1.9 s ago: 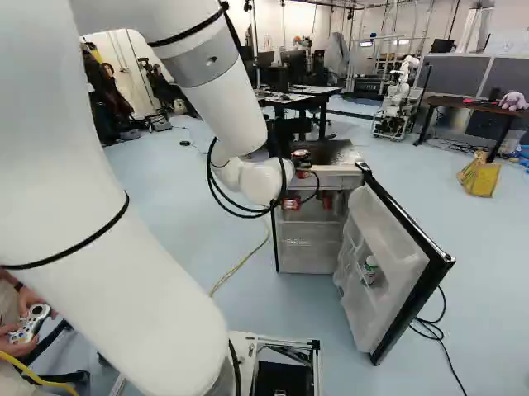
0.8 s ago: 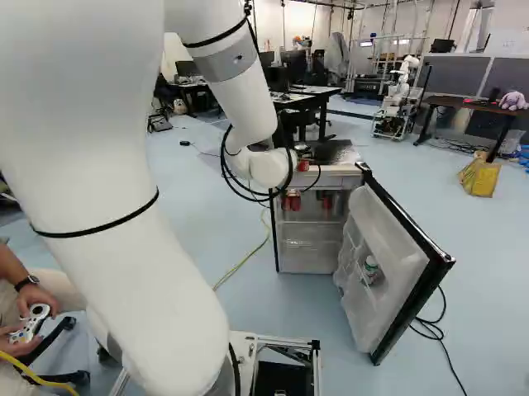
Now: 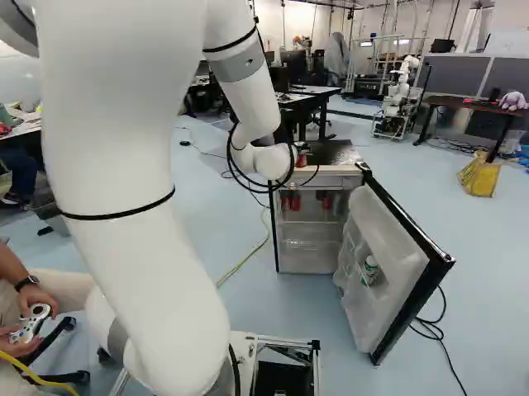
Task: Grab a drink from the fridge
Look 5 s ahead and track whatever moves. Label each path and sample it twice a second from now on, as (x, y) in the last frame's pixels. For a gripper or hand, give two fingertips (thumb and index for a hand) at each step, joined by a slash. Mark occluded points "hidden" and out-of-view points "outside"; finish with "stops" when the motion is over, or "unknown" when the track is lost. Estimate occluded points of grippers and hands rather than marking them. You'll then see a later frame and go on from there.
black gripper with orange fingertips: (291, 153)/(309, 153) (290, 151)/(307, 151) (288, 150)/(305, 150) (287, 150)/(303, 150) (283, 150)/(306, 150) (277, 150)/(313, 150) (272, 151)/(315, 151) (271, 155)/(316, 156) (274, 161)/(321, 163) (280, 168)/(328, 172) (297, 179)/(340, 188)
human hand on the left: (20, 328)/(40, 338) (20, 328)/(40, 338) (20, 328)/(39, 338) (20, 328)/(39, 338) (14, 338)/(41, 337) (15, 338)/(41, 337) (17, 333)/(40, 338) (20, 326)/(38, 338) stops

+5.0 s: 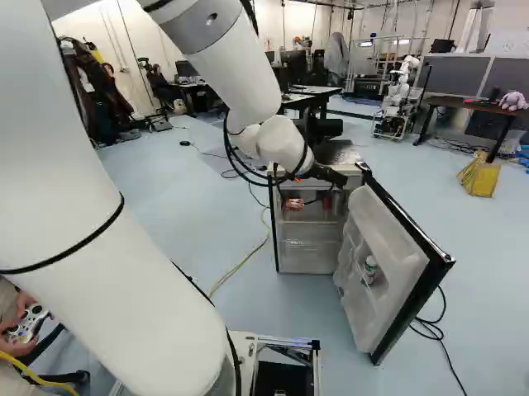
black gripper with orange fingertips: (297, 179)/(340, 187) (300, 188)/(344, 198) (299, 194)/(343, 205) (303, 196)/(347, 206) (314, 195)/(357, 206) (326, 195)/(370, 207) (340, 195)/(385, 209) (356, 194)/(401, 210) (372, 194)/(419, 212) (387, 194)/(437, 213) (404, 195)/(455, 213)

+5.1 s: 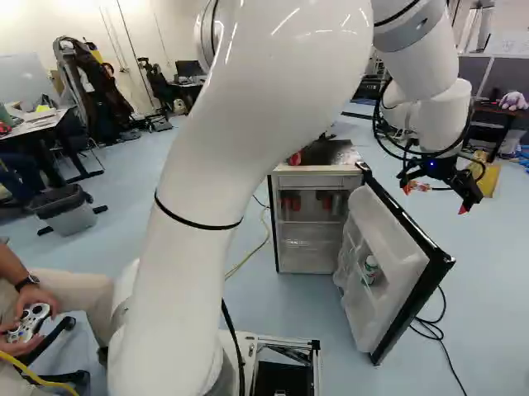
black mini fridge door with white lining: (390, 266) (390, 266) (390, 266) (390, 266) (390, 266) (390, 266) (390, 266) (390, 266) (390, 266) (384, 266) (356, 265)
white bottle with green label: (369, 271) (369, 271) (369, 271) (369, 271) (369, 271) (369, 271) (369, 271) (369, 271) (369, 271) (364, 270) (345, 269)
black gripper with orange fingertips: (407, 195)/(459, 214) (416, 197)/(469, 217) (416, 200)/(468, 222) (413, 207)/(463, 229) (411, 209)/(459, 232) (408, 203)/(451, 230) (403, 195)/(439, 227) (400, 193)/(436, 229) (397, 196)/(433, 234) (385, 196)/(422, 237) (373, 196)/(410, 237)

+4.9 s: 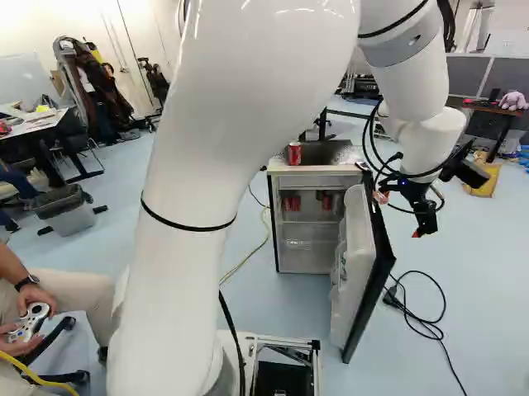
black mini fridge door with white lining: (361, 266) (336, 262) (330, 257) (323, 252) (322, 247) (319, 243) stops
black gripper with orange fingertips: (375, 196)/(412, 237) (363, 196)/(400, 237) (355, 196)/(393, 237) (347, 196)/(385, 238) (342, 196)/(380, 239) (342, 203)/(379, 246) (344, 213)/(376, 250) (339, 218)/(375, 249) (333, 223)/(375, 247) (322, 219)/(363, 230) (308, 215)/(352, 218)

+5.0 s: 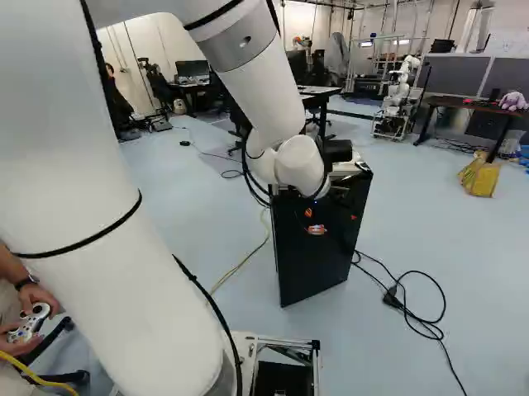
black mini fridge door with white lining: (318, 240) (318, 240) (318, 240) (318, 240) (318, 238) (317, 236) (317, 234) (317, 232) (317, 230) (316, 228) (316, 226)
black gripper with orange fingertips: (308, 215)/(352, 218) (304, 211)/(348, 213) (301, 208)/(344, 209) (298, 205)/(340, 205) (296, 204)/(338, 202) (294, 200)/(335, 199) (293, 198)/(331, 196) (291, 196)/(329, 192) (289, 192)/(326, 189) (286, 189)/(323, 186) (285, 191)/(322, 188)

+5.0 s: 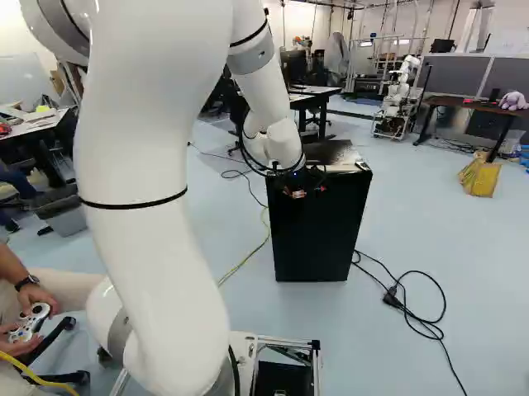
black gripper with orange fingertips: (285, 191)/(322, 188) (284, 191)/(321, 189) (284, 194)/(321, 191) (284, 193)/(320, 190) (284, 191)/(320, 189) (283, 190)/(319, 187) (283, 189)/(319, 186) (281, 191)/(318, 188) (277, 192)/(316, 189) (273, 187)/(313, 184) (268, 179)/(310, 177)

